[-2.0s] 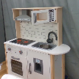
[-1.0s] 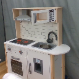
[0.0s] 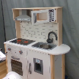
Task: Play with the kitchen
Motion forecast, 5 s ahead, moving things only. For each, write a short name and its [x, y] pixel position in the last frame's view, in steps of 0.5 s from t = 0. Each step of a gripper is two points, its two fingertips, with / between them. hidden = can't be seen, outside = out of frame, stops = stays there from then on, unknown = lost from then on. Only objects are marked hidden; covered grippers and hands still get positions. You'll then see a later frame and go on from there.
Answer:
gripper: [2, 49]/[6, 53] [3, 47]/[7, 52] [4, 47]/[8, 51] [5, 47]/[9, 52] [5, 47]/[9, 53] [4, 46]/[8, 52] [5, 45]/[8, 51] [8, 46]/[12, 51] [10, 48]/[10, 48] stops

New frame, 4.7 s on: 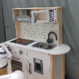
gripper: [10, 48]/[10, 48] [10, 48]/[10, 48] [10, 48]/[10, 48] [10, 48]/[10, 48] [10, 48]/[10, 48] [10, 48]/[10, 48] [10, 48]/[10, 48] [8, 48]/[11, 48] [7, 48]/[12, 48] [7, 47]/[12, 48] [7, 47]/[12, 49]

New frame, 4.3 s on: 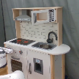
gripper: [7, 47]/[12, 48] [7, 47]/[12, 49] [7, 46]/[12, 50] [7, 47]/[12, 49] [4, 47]/[9, 49] [3, 48]/[8, 50] [3, 48]/[7, 50] [4, 45]/[8, 47] [5, 38]/[8, 41] [6, 31]/[9, 35] [6, 27]/[9, 32]

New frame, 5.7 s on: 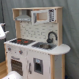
gripper: [6, 24]/[9, 30] [5, 21]/[8, 28] [5, 18]/[8, 26] [7, 16]/[10, 24] [9, 13]/[12, 22] [11, 12]/[14, 21] [13, 12]/[16, 22] [17, 14]/[20, 24] [20, 16]/[22, 26] [22, 18]/[23, 23] [24, 20]/[24, 20]

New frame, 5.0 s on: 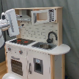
gripper: [24, 20]/[24, 20] [26, 18]/[26, 18] [30, 16]/[30, 16] [34, 16]/[34, 16] [38, 17]/[38, 17] [41, 17]/[41, 17] [42, 16]/[42, 16] [39, 17]/[39, 17] [35, 18]/[35, 18] [36, 18]/[36, 18] [36, 17]/[36, 17]

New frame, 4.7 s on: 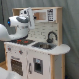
white toy microwave door: [42, 16] [43, 16] [43, 15] [43, 15] [44, 15] [44, 15] stops
gripper: [36, 18]/[36, 18] [36, 17]/[36, 17] [34, 16]/[34, 16] [34, 15]/[34, 15] [34, 14]/[34, 14] [34, 14]/[34, 14] [37, 15]/[37, 15] [34, 10]/[35, 14] [33, 8]/[35, 16] [31, 9]/[34, 17] [29, 10]/[32, 17]

